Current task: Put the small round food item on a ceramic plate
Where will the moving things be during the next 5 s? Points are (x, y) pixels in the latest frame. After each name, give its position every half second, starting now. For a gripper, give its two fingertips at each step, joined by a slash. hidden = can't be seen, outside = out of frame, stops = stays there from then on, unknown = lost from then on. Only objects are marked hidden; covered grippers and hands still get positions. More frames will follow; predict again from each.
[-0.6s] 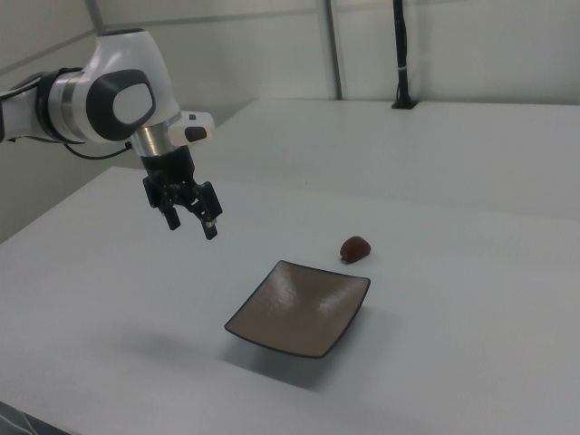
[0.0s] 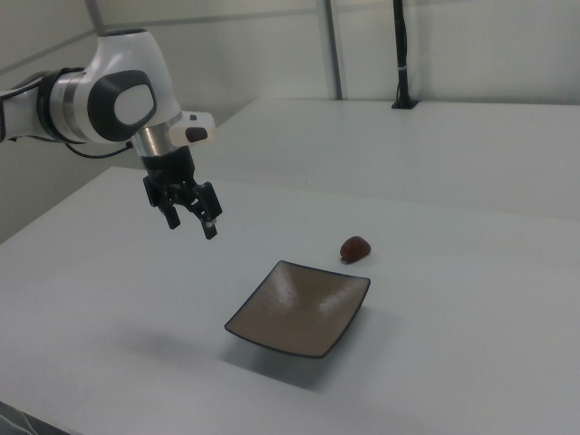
small reddish-brown food item: (355, 249) (355, 249) (355, 249) (355, 249) (355, 249) (355, 249) (338, 257) (313, 270) (289, 283) (298, 296) (318, 309)
gripper: (211, 236)/(177, 228) (238, 219)/(213, 201) (286, 209)/(269, 186) (343, 225)/(325, 203) (363, 253)/(344, 232) (362, 255)/(353, 246) (365, 238)/(361, 235) (328, 226)/(325, 224) (288, 278)/(284, 276) (305, 294)/(277, 281) (305, 284)/(273, 269)

